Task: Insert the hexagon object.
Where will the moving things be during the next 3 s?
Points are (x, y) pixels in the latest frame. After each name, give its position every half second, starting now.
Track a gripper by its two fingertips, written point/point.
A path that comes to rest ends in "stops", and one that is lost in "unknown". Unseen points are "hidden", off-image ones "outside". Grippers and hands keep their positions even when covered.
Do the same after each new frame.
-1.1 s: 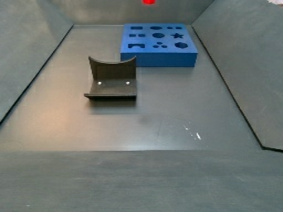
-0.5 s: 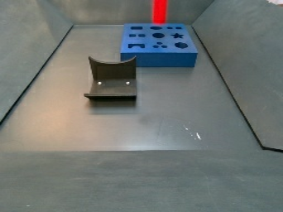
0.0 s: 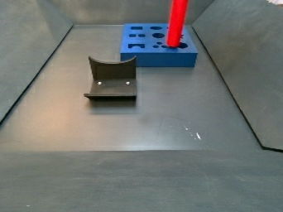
red hexagonal peg: (177, 19) (184, 19) (189, 19) (187, 21) (182, 21) (187, 21) (188, 28)
robot gripper: outside outside outside (182, 3)/(200, 3) (177, 3)/(195, 4) (183, 5)/(200, 5) (182, 14)/(199, 14)

